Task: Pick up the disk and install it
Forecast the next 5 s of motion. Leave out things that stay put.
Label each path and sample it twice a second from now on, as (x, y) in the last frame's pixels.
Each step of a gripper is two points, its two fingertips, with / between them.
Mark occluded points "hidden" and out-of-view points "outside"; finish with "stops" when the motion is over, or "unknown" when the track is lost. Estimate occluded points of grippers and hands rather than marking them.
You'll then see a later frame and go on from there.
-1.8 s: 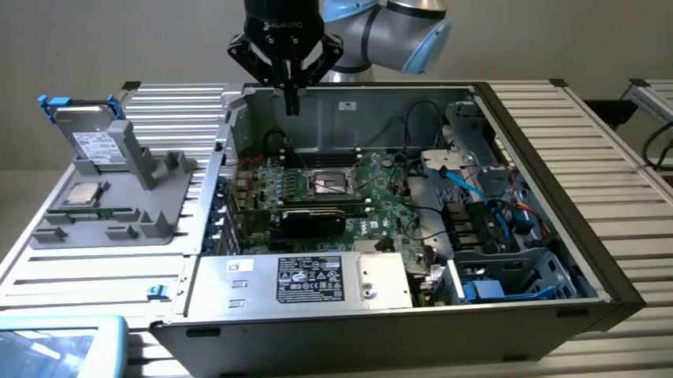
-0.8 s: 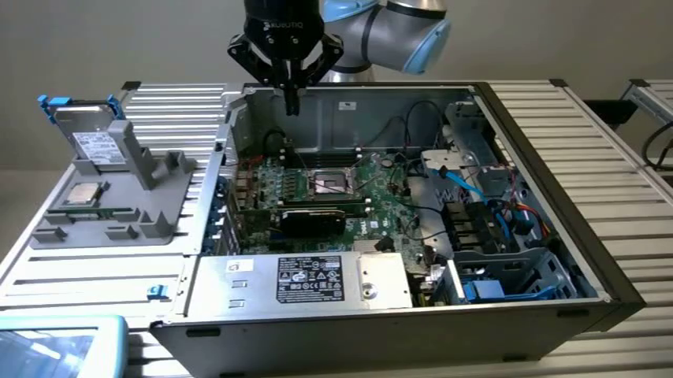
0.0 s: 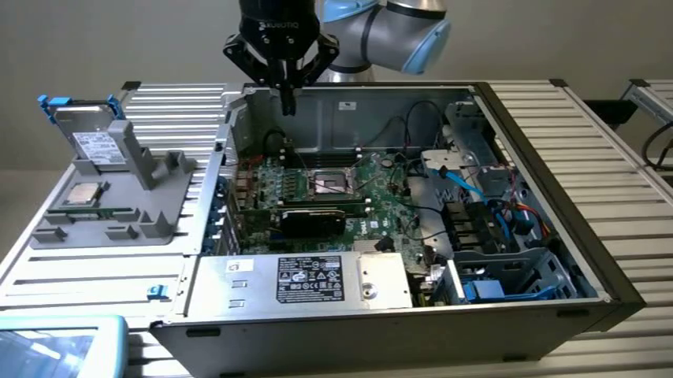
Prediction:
gripper: (289, 113)/(289, 113) (274, 114)/(274, 114) (258, 114)/(257, 114) (241, 114)/(240, 114) (223, 113)/(223, 113) (206, 112)/(206, 112) (189, 110)/(188, 110) (171, 109)/(171, 109) (153, 108)/(153, 108) (136, 107)/(136, 107) (124, 104)/(123, 104)

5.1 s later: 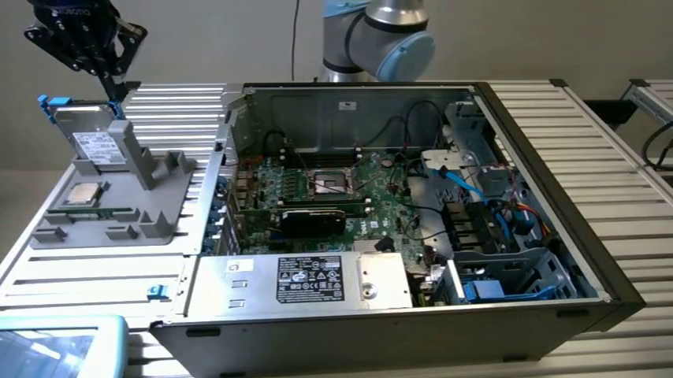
gripper: (121, 103)/(121, 103) (110, 99)/(110, 99) (93, 98)/(93, 98) (82, 95)/(81, 95) (75, 90)/(75, 90) (69, 85)/(69, 85) (58, 82)/(58, 82) (52, 78)/(52, 78) (50, 74)/(49, 74) stops

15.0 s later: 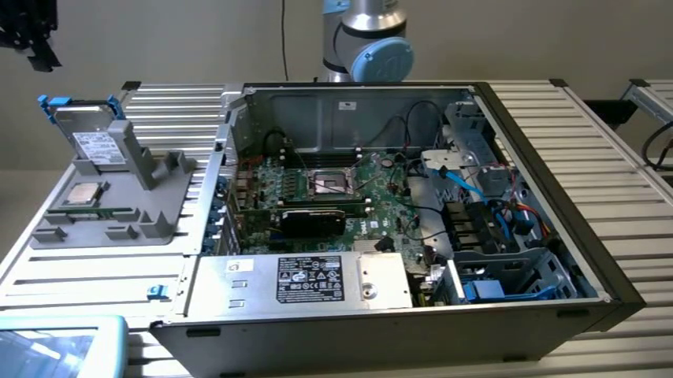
gripper: (53, 75)/(51, 76) (59, 71)/(44, 80) (61, 69)/(39, 83) (62, 73)/(42, 87) (62, 77)/(44, 92) (62, 82)/(45, 97) (66, 83)/(48, 101) (69, 87)/(52, 104) (70, 91)/(54, 108) (71, 94)/(55, 112) (74, 99)/(58, 117)

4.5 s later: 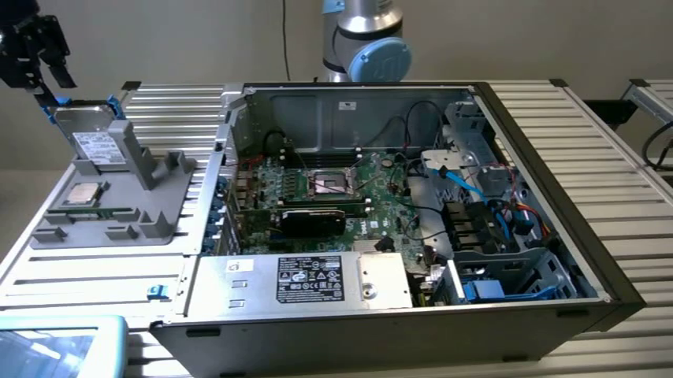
gripper: (71, 94)/(55, 112) (74, 99)/(58, 117) (76, 104)/(61, 122) (79, 109)/(64, 127) (81, 114)/(66, 132) (83, 118)/(69, 136) (86, 121)/(72, 139) stops

